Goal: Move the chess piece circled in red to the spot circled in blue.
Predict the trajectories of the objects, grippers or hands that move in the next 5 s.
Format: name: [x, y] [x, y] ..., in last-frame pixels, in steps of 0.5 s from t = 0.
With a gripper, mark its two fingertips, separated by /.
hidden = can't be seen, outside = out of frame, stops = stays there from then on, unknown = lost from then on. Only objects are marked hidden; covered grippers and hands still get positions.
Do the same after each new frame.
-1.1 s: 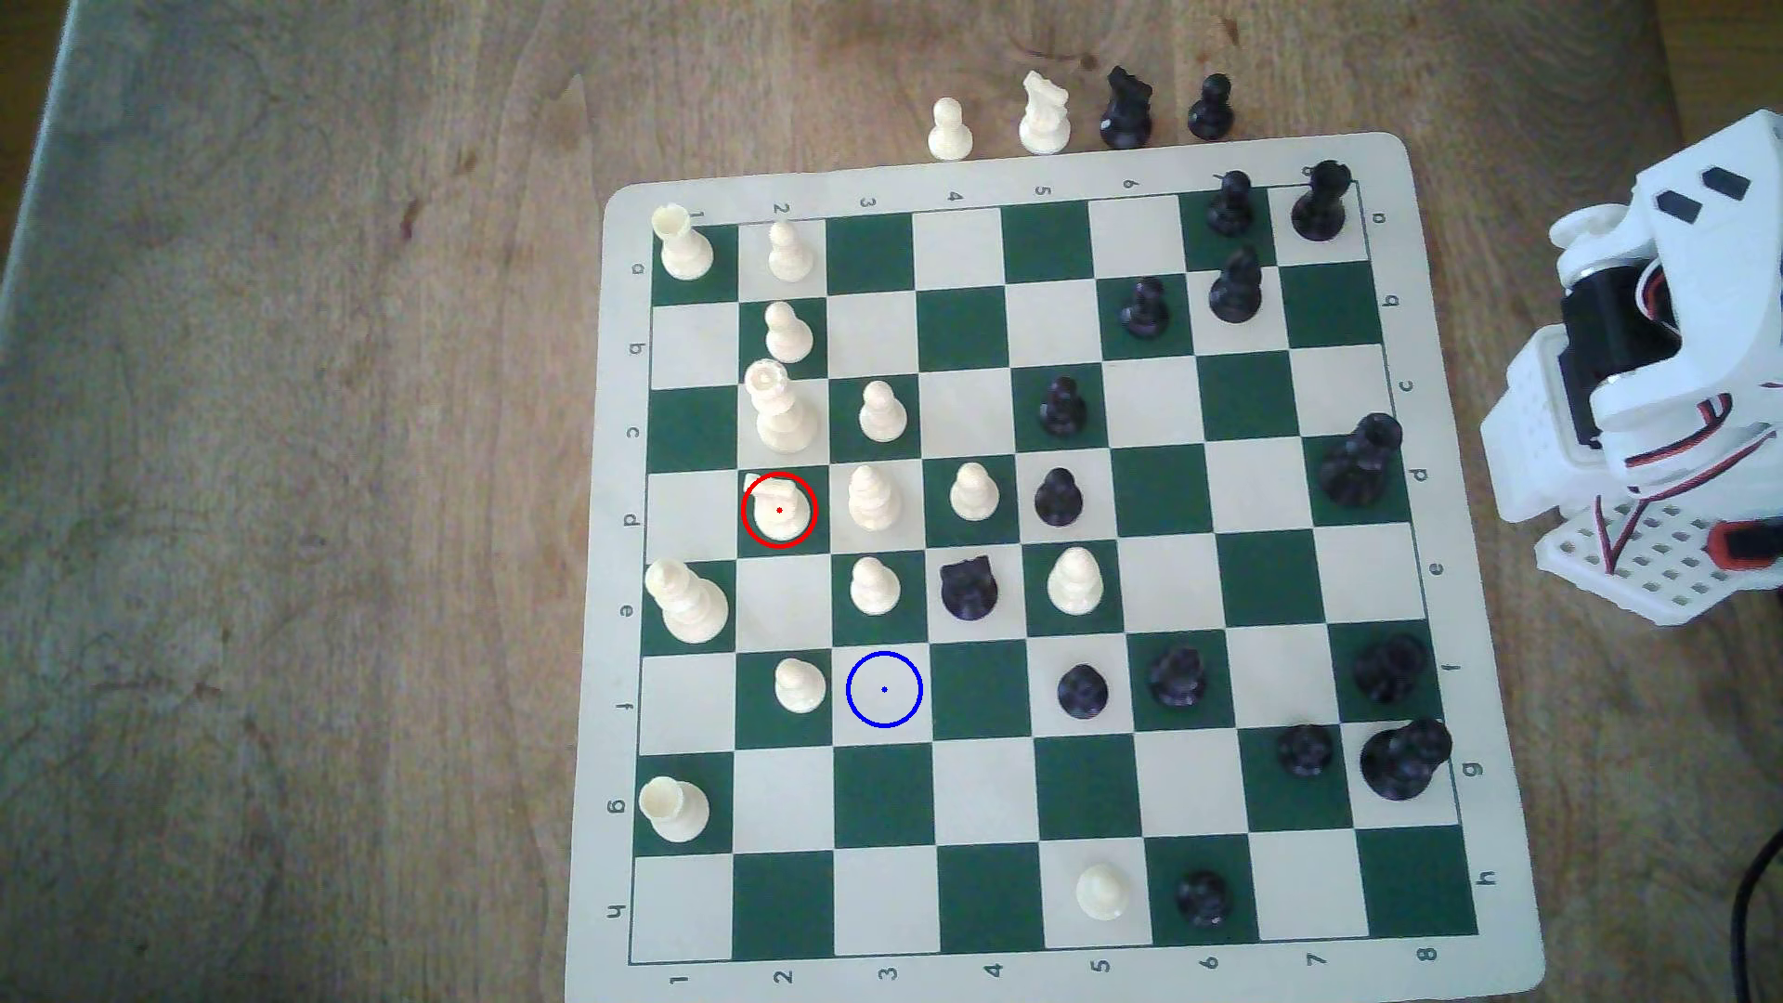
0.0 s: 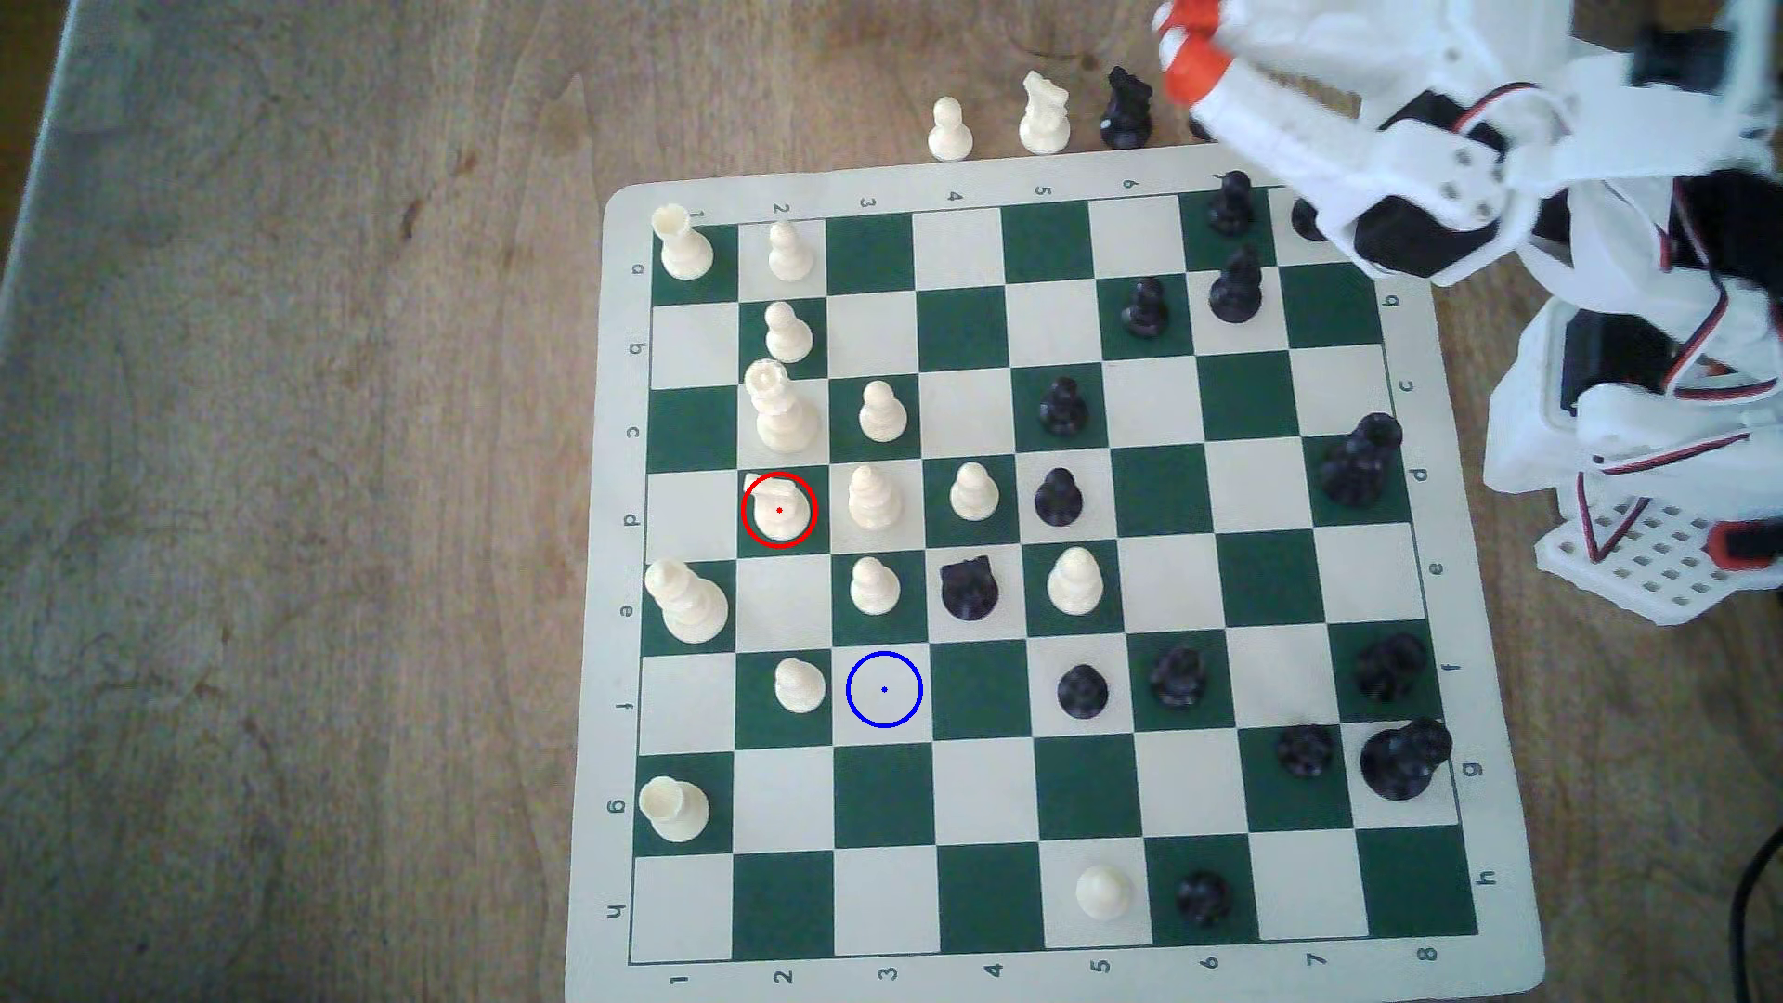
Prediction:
gripper: [1125, 99]/[1125, 99] [1002, 334]/[1002, 329] [907, 436]/[908, 401] [857, 474]/[852, 429] [826, 485]/[823, 444] [774, 482]/[775, 441] [769, 496]/[771, 456] [755, 504]/[758, 464] [753, 518]/[754, 498] [756, 518]/[757, 510] [744, 552]/[743, 544]

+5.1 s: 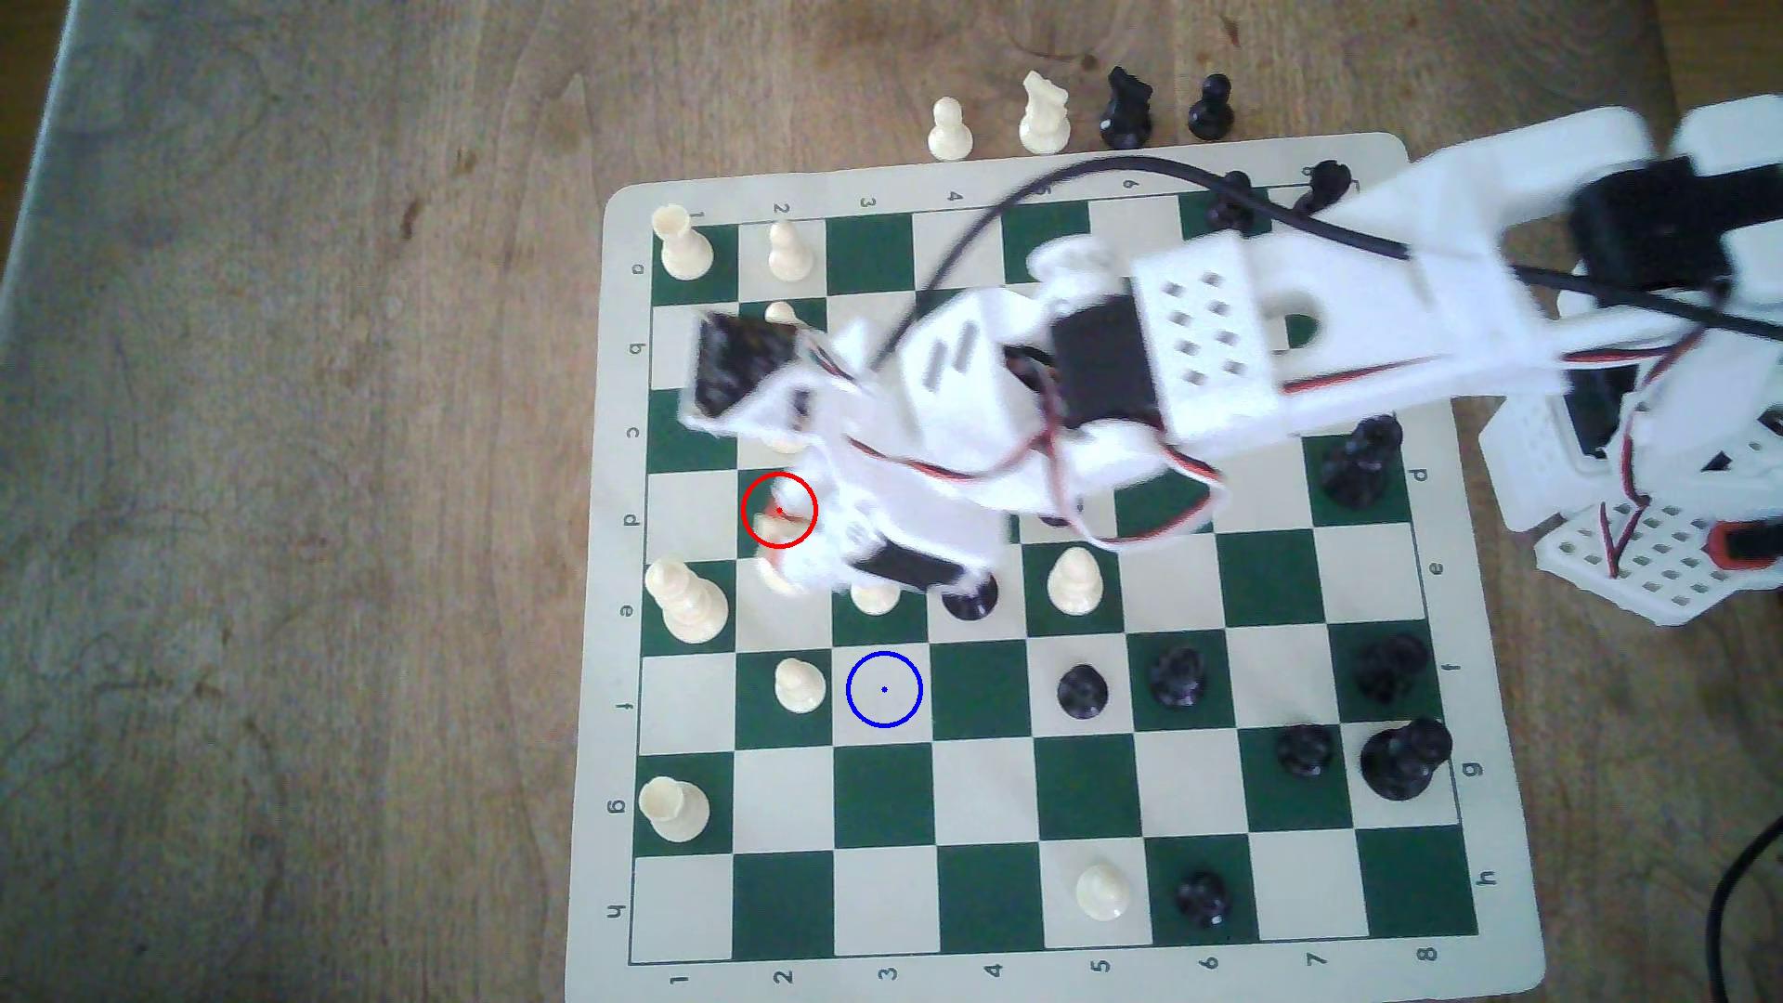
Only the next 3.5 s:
white chess knight: [788, 535] [893, 645] [895, 663] [883, 666] [879, 673] stops
gripper: [768, 582]/[767, 573] [881, 699]/[879, 690] [881, 703]/[879, 695] [859, 705]/[857, 697] [860, 708]/[858, 700] [863, 729]/[860, 721] [866, 717]/[860, 694] [886, 714]/[873, 663]

